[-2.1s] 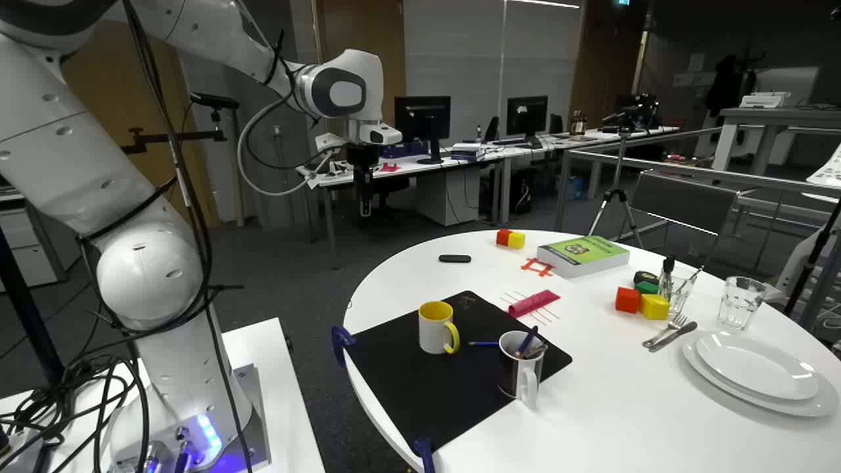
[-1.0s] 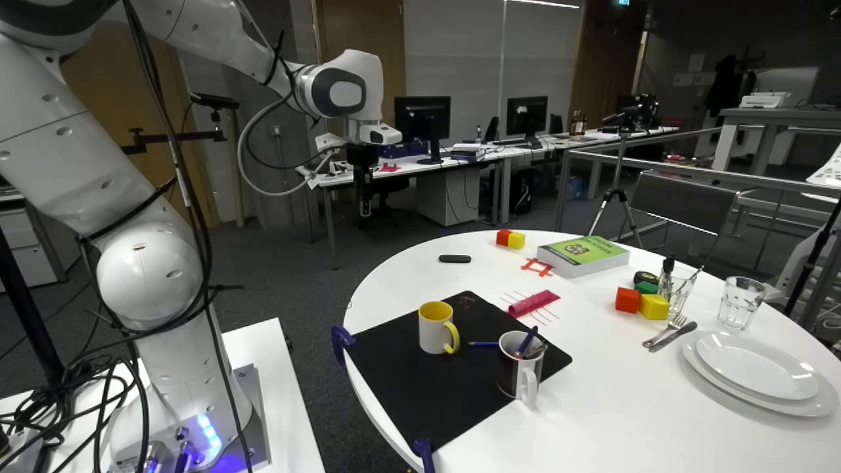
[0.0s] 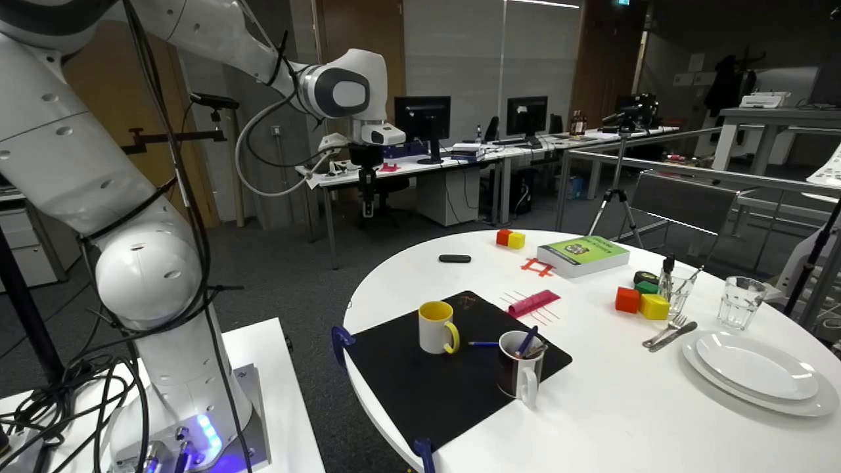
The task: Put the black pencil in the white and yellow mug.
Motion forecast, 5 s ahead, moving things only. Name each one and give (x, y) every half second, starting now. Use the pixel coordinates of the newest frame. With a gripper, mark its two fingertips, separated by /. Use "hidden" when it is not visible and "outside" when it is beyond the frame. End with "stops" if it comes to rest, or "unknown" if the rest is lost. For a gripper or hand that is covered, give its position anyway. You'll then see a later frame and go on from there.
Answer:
gripper: (371, 216)/(369, 204) (388, 217)/(392, 203) (417, 220)/(420, 208) (442, 229)/(444, 217) (449, 233)/(452, 220) (444, 241)/(445, 228) (455, 250)/(456, 235) (465, 264)/(468, 246) (475, 281)/(480, 263) (481, 289)/(485, 270) (483, 293)/(491, 275)

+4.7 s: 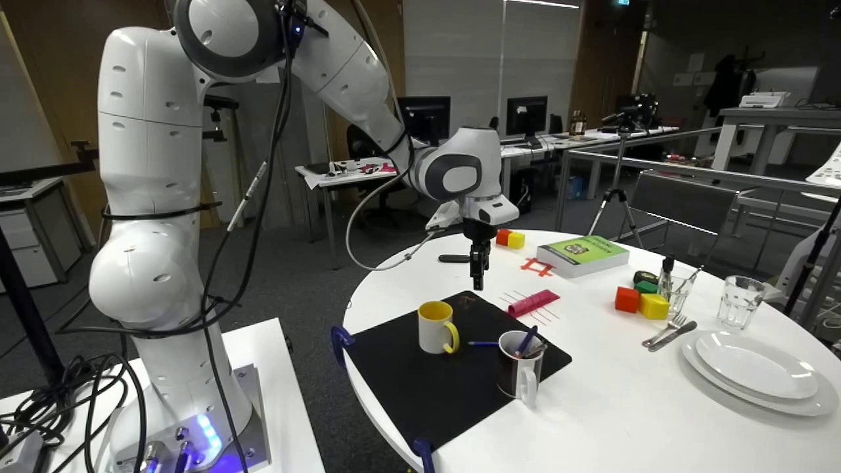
gripper: (481, 289)/(485, 270) (483, 299)/(493, 281) (488, 316)/(499, 299) (493, 322)/(503, 303) (491, 326)/(503, 307) (495, 339)/(508, 321) (497, 345)/(509, 327) (495, 349)/(507, 331) (495, 352)/(507, 334) (499, 352)/(510, 336) (508, 346)/(512, 339)

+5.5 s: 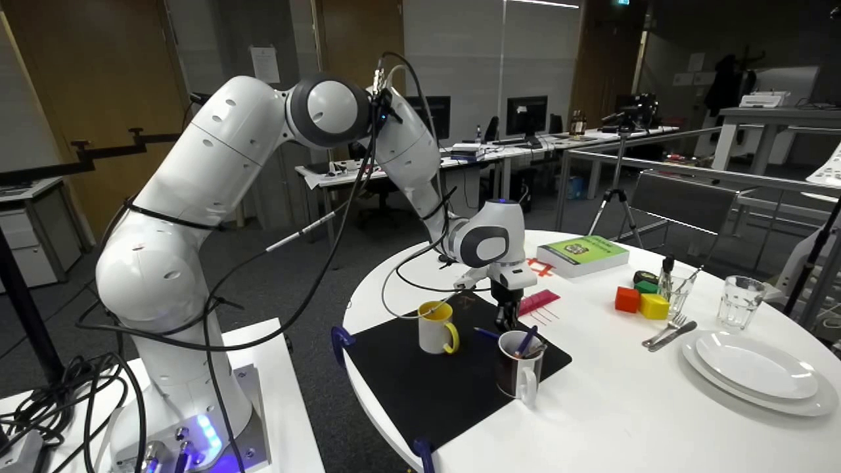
dark blue-black pencil: (507, 340) (529, 331) (541, 311) (532, 294) (516, 280) (493, 276) (474, 272) (466, 279) (460, 288) (456, 298) (456, 300)
gripper: (510, 342)/(511, 341) (530, 332)/(531, 331) (544, 312)/(545, 310) (537, 291)/(537, 289) (520, 282)/(521, 280) (497, 274)/(497, 273) (477, 271)/(478, 271) (466, 279)/(467, 278) (461, 288)/(462, 287) (455, 301)/(457, 300) (458, 300)/(459, 299)

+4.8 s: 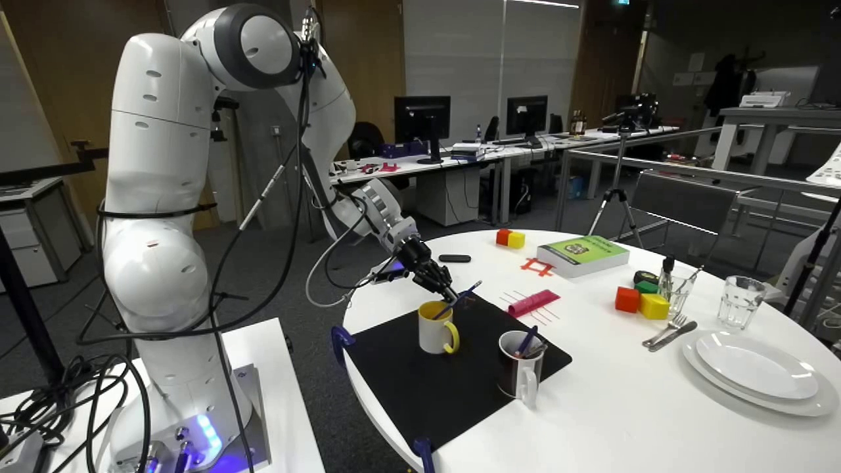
dark blue-black pencil: (456, 301) (456, 298) (452, 301) (449, 305) (447, 313) stops
gripper: (456, 302)/(458, 301) (457, 298)/(459, 298) (453, 300)/(454, 299) (450, 304)/(451, 304) (448, 307)/(451, 306) (442, 307)/(454, 300) (443, 301)/(459, 290) (455, 288)/(473, 272) (465, 272)/(484, 252) (469, 268)/(493, 246) (463, 271)/(485, 249)

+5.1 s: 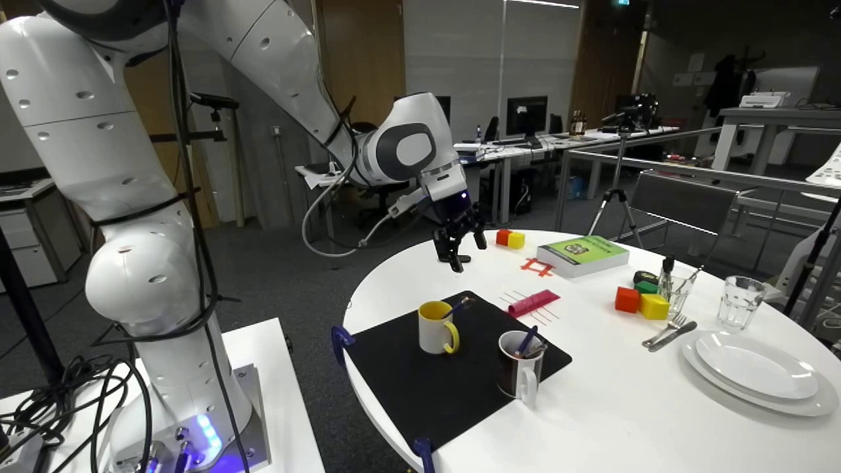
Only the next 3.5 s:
gripper: (462, 271)/(484, 249) (458, 273)/(475, 252) (454, 281)/(466, 261) (462, 278)/(464, 258) (472, 273)/(465, 254) (475, 273)/(461, 254) (474, 276)/(457, 257) (467, 280)/(451, 261)

